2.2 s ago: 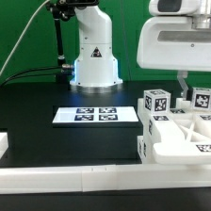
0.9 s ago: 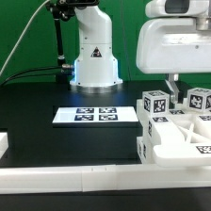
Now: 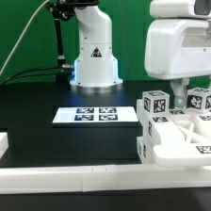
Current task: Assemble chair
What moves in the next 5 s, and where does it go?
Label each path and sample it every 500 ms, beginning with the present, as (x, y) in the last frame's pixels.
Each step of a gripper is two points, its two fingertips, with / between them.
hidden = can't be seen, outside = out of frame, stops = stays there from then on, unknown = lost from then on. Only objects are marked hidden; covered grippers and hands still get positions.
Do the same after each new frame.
white chair assembly: (184, 134) (180, 135) (182, 133) (185, 135) (188, 149) (189, 152) (188, 152) (187, 147) (186, 143) (184, 139) (182, 136)
white tagged cube nut: (156, 103) (152, 103) (155, 102) (158, 102) (164, 119) (166, 123) (165, 123) (162, 117) (159, 111) (156, 106) (153, 105)
white tagged cube nut: (200, 100) (199, 101) (201, 101) (202, 101) (209, 118) (209, 122) (209, 121) (208, 115) (205, 109) (201, 104) (197, 102)
gripper: (186, 106)/(208, 102) (190, 105)/(204, 104) (191, 104)/(209, 106) (195, 104)/outside (185, 105)/outside (179, 106)/outside (172, 92)/outside (163, 103)/(205, 103) (160, 108)/(202, 108) (159, 107)/(200, 107) (154, 100)/(194, 100)

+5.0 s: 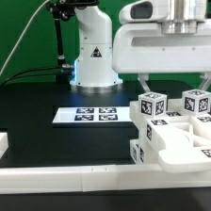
white chair assembly: (182, 136) (182, 136) (183, 135) (183, 135) (183, 135) (184, 135) (186, 134) (187, 134) (185, 135) stops
white tagged cube nut: (153, 105) (153, 105) (154, 104) (155, 103) (155, 103) (156, 103) (159, 102) (159, 102) (156, 103) stops
white tagged cube nut: (197, 102) (197, 102) (198, 102) (200, 102) (200, 103) (201, 102) (203, 102) (203, 101) (200, 101) stops
gripper: (154, 100)/(194, 100) (170, 84)/outside (191, 92)/outside (190, 93)/outside (181, 96)/outside (187, 100)/outside (195, 100)/outside (193, 100)/outside (190, 99)/(209, 98) (184, 103)/outside (187, 101)/outside

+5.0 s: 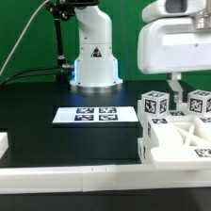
white chair assembly: (184, 135) (185, 134) (185, 134) (185, 132) (188, 130) (184, 134) (186, 135) (186, 135) (186, 136) (188, 144) (187, 152)
white tagged cube nut: (156, 103) (156, 103) (156, 103) (157, 101) (160, 98) (155, 103) (157, 104) (157, 104) (157, 105) (162, 108) (165, 123)
white tagged cube nut: (201, 102) (202, 102) (203, 101) (204, 100) (204, 98) (199, 102) (202, 103) (202, 103) (203, 103) (208, 107) (209, 122)
gripper: (187, 101)/outside (202, 107)/outside (203, 106)/outside (197, 107)/outside (197, 104)/outside (188, 106)/(205, 109) (190, 107)/(200, 109) (190, 107)/(199, 110) (183, 110)/outside (182, 108)/outside (179, 109)/outside

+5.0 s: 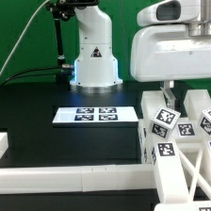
white chair assembly: (187, 152) (187, 152) (181, 150) (179, 145) (175, 131) (175, 132) (175, 132) (175, 132) (175, 132) (177, 130) (171, 130)
white tagged cube nut: (165, 123) (165, 123) (156, 120) (154, 114) (147, 101) (147, 102) (147, 102) (147, 102) (147, 102) (150, 100) (147, 100)
white tagged cube nut: (209, 122) (209, 122) (206, 121) (202, 114) (193, 101) (193, 101) (193, 101) (193, 101) (193, 101) (196, 101) (192, 101)
gripper: (179, 109)/outside (175, 97)/outside (167, 95)/(209, 93) (161, 97)/(204, 95) (157, 105)/(198, 104) (160, 95)/(200, 93) (181, 76)/outside (174, 99)/outside (178, 105)/outside (188, 105)/(207, 104) (179, 104)/(198, 106)

